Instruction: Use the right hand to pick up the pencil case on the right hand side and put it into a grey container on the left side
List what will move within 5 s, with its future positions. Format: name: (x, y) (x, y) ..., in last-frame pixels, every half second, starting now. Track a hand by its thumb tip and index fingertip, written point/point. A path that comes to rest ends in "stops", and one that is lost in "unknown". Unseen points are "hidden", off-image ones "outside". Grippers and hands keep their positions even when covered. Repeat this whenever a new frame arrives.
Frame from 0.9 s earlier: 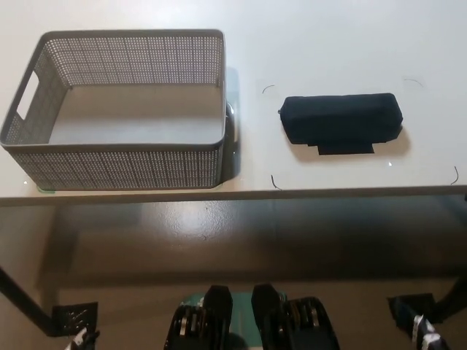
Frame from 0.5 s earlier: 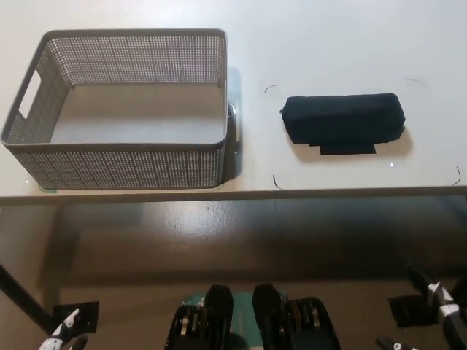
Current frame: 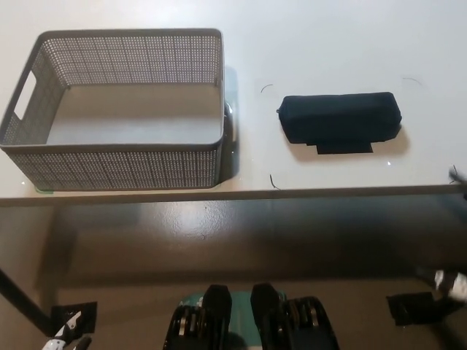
black pencil case: (342, 118) (342, 118) (342, 118) (342, 118) (342, 118) (342, 118) (342, 118) (342, 117) (341, 117) (341, 114) (342, 94)
left hand: (89, 338)/(81, 313) (89, 342)/(82, 316) (90, 345)/(83, 321) (92, 343)/(88, 318) (96, 339)/(94, 311) (99, 337)/(101, 308) (101, 333)/(104, 304) (104, 329)/(107, 299) (107, 322)/(110, 291) (109, 313)/(112, 282) (111, 306)/(114, 274)
right hand: (417, 272)/(450, 172) (384, 172)/(409, 82) (360, 102)/(376, 26) (369, 82)/(384, 20) (359, 87)/(370, 30) (334, 112)/(337, 60) (334, 133)/(338, 85) (335, 142)/(339, 94) (331, 142)/(337, 98) (335, 134)/(340, 97) (337, 117)/(345, 80)

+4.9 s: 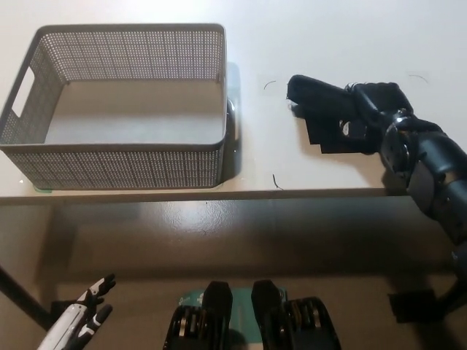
black pencil case: (343, 105) (336, 52) (292, 8) (186, 0) (139, 19) (143, 81) (153, 117) (163, 115) stops
left hand: (111, 306)/(114, 275) (110, 303)/(114, 271) (110, 303)/(114, 272) (116, 307)/(120, 276) (127, 306)/(132, 275) (135, 299)/(141, 267) (142, 293)/(148, 260) (143, 292)/(151, 260) (142, 298)/(149, 269) (141, 308)/(146, 281) (139, 318)/(144, 290)
right hand: (338, 127)/(345, 90) (334, 76)/(343, 37) (285, 19)/(300, 5) (183, 7)/(197, 0) (144, 41)/(153, 0) (132, 75)/(138, 19) (125, 93)/(130, 25) (133, 104)/(141, 30) (160, 134)/(171, 60) (204, 155)/(224, 78) (272, 194)/(297, 116)

